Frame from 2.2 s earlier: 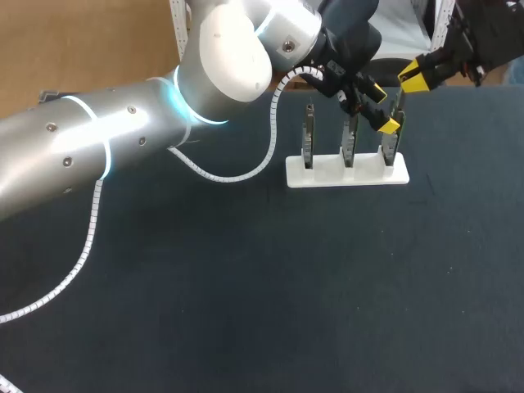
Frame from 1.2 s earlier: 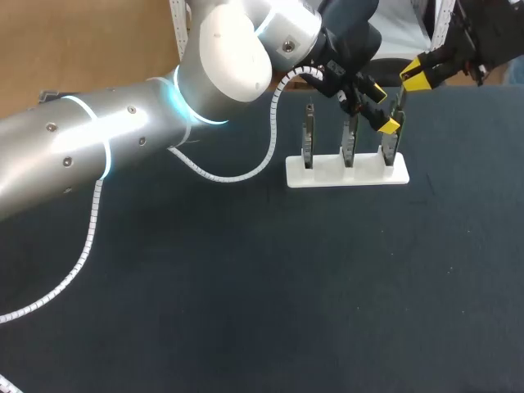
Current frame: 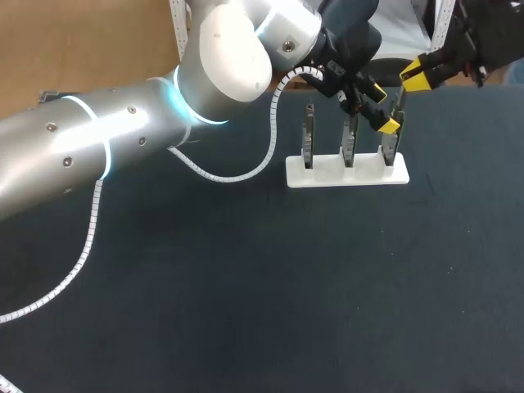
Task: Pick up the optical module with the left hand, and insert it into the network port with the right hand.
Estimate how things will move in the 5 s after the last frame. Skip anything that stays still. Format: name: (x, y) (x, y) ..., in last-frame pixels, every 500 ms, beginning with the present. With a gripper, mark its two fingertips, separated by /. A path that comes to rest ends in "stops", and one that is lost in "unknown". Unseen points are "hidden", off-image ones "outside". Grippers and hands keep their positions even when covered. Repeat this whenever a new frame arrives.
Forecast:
robot's right gripper: (404, 84)/(402, 79) (404, 87)/(402, 82) (405, 87)/(403, 82) (406, 84)/(404, 79) (403, 88)/(401, 83) (403, 91)/(401, 86) (406, 93)/(399, 73) (417, 88)/(407, 60) (406, 76)/(405, 72) (402, 78)/(402, 78) (402, 86)/(402, 86)

